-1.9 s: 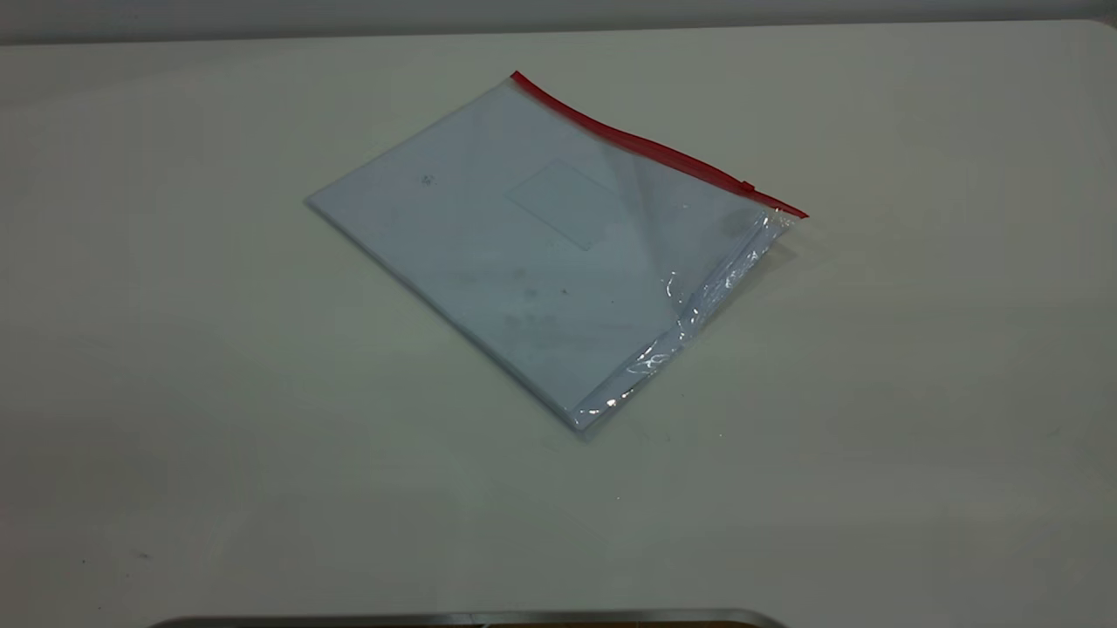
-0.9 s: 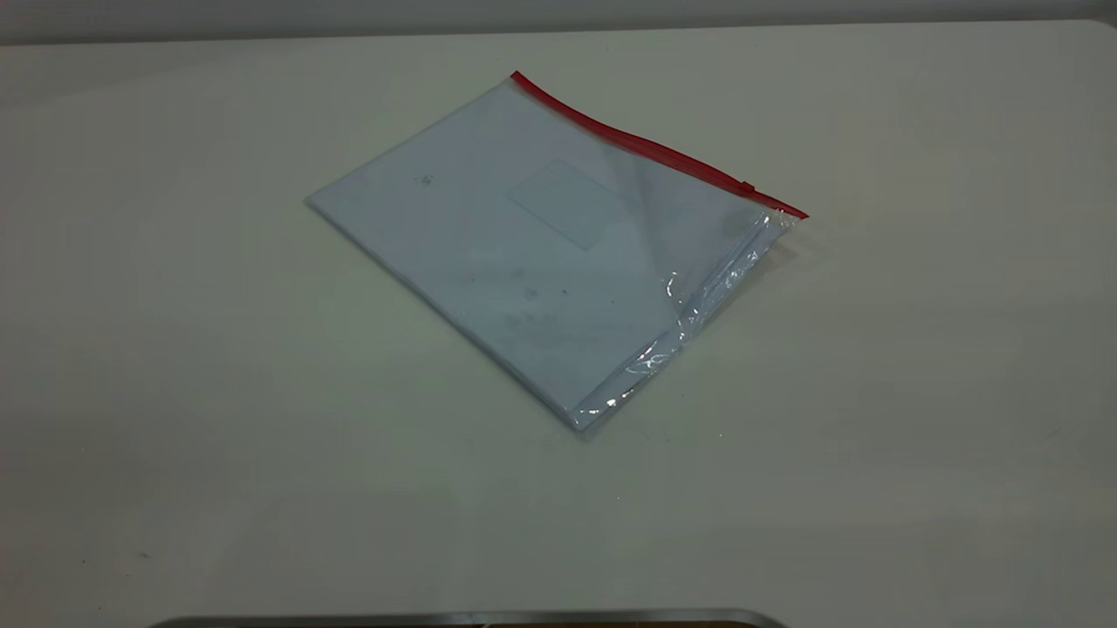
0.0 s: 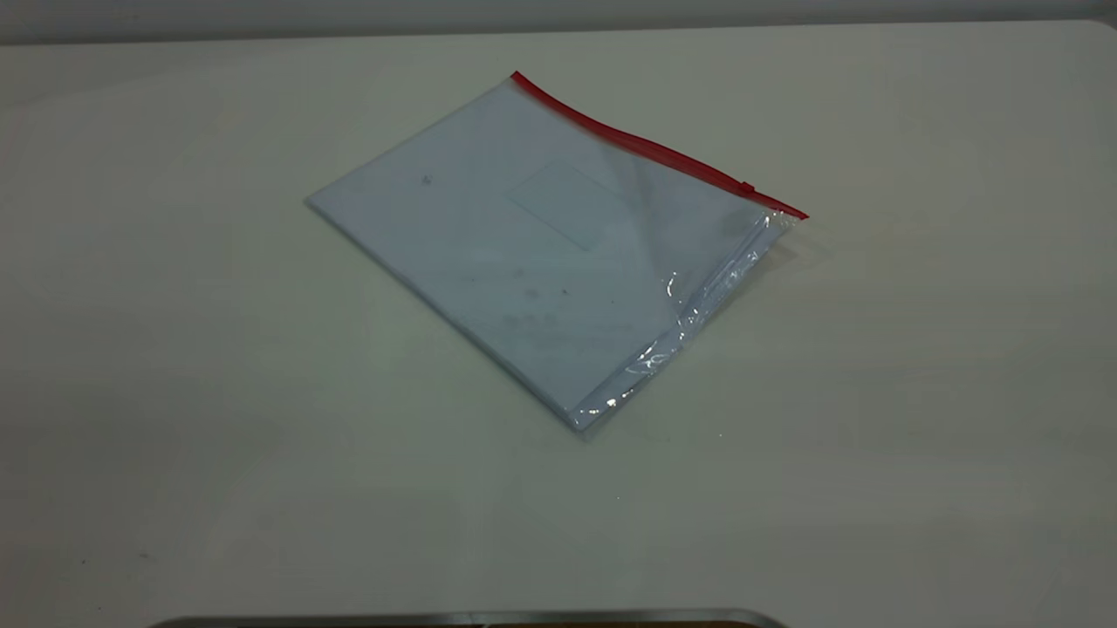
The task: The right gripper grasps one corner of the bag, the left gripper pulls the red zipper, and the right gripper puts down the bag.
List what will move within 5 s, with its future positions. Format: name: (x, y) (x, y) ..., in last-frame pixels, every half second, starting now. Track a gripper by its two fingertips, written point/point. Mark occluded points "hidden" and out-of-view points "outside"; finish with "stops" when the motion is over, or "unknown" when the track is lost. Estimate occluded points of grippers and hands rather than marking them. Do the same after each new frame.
clear plastic bag with red zipper: (553, 241) (553, 241) (553, 241) (553, 241) (553, 241) (543, 230) (508, 193) (487, 350) (459, 337) (446, 321) (436, 313)
robot's left gripper: outside outside outside outside outside outside outside outside outside (461, 77)/(488, 78) (541, 67)/(561, 77)
robot's right gripper: outside outside (951, 71)/(1014, 86) (802, 202)/(844, 218) (753, 221)/(785, 241) (710, 223)/(740, 241) (670, 152)/(672, 154) (611, 264)/(613, 264) (617, 203)/(619, 203) (596, 204)/(598, 204) (587, 186)/(588, 186)

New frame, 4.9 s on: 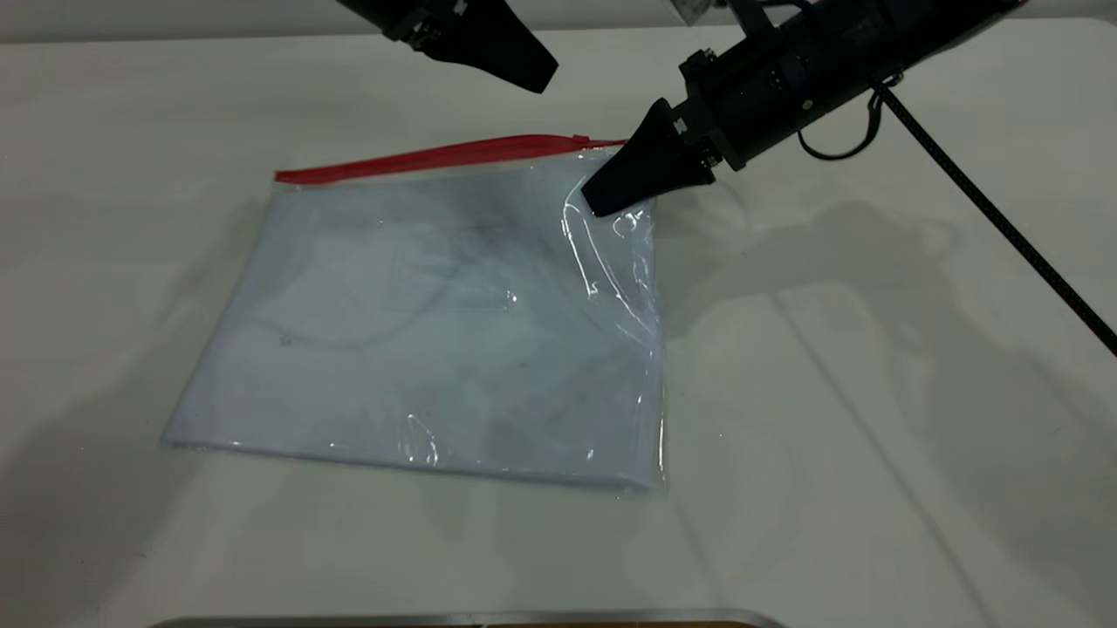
clear plastic bag with red zipper: (440, 316) (424, 303) (407, 290) (395, 279) (399, 278) (403, 278) (405, 277) (406, 275) (416, 272) (439, 259) (462, 247)
robot's left gripper: (532, 66)/(553, 76) (544, 78)/(561, 87) (542, 84)/(560, 95) (562, 112)/(576, 116) (566, 97)/(577, 100) (557, 107)/(567, 109) (553, 104)/(568, 106) (555, 102)/(568, 104) (557, 102)/(562, 103) (560, 97)/(562, 98) (539, 79)/(541, 79)
robot's right gripper: (593, 199)/(594, 199) (581, 170)/(582, 170) (561, 160)/(562, 159) (544, 169)/(545, 167) (541, 170)/(542, 169) (554, 163)/(555, 161) (553, 162)/(554, 160) (552, 160)/(554, 158) (563, 153)/(565, 151) (574, 143)/(575, 142) (597, 109)/(598, 109)

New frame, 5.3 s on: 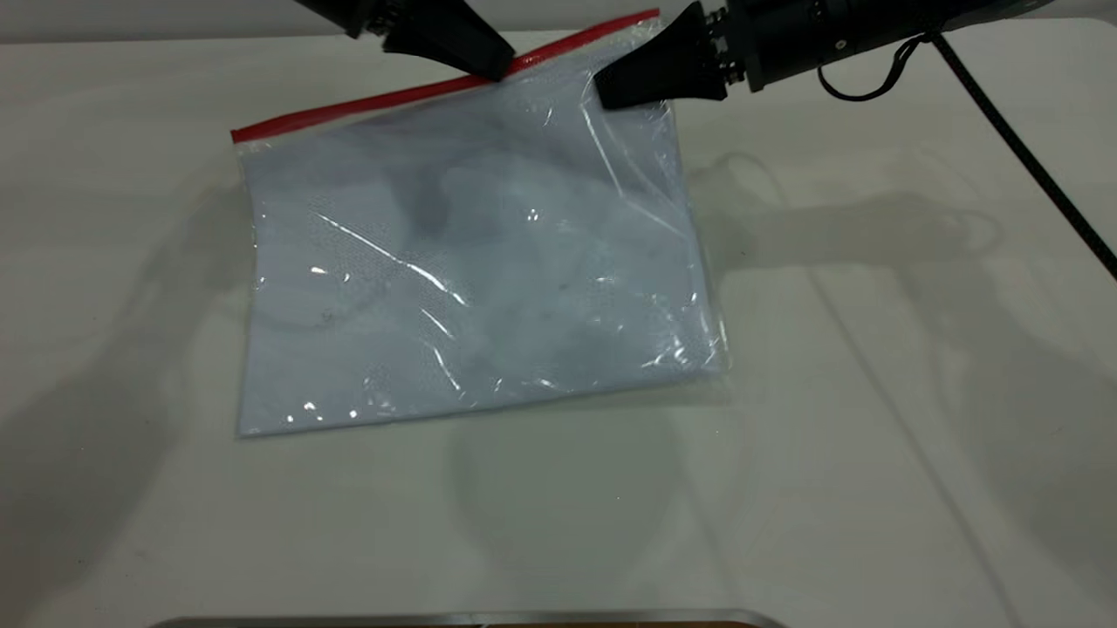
clear plastic bag with red zipper: (477, 239) (512, 212) (564, 200) (586, 205) (567, 233) (548, 261) (543, 268) stops
robot's left gripper: (502, 69)/(503, 69) (409, 73)/(411, 73) (343, 89)/(344, 89) (336, 97)/(338, 97) (333, 72)/(341, 69) outside outside outside outside outside outside
robot's right gripper: (606, 88)/(606, 88) (657, 61)/(658, 61) (719, 46)/(720, 46) (747, 45)/(748, 45) (730, 55)/(731, 55) (671, 141)/(684, 134) (848, 18)/(887, 13) outside outside outside outside

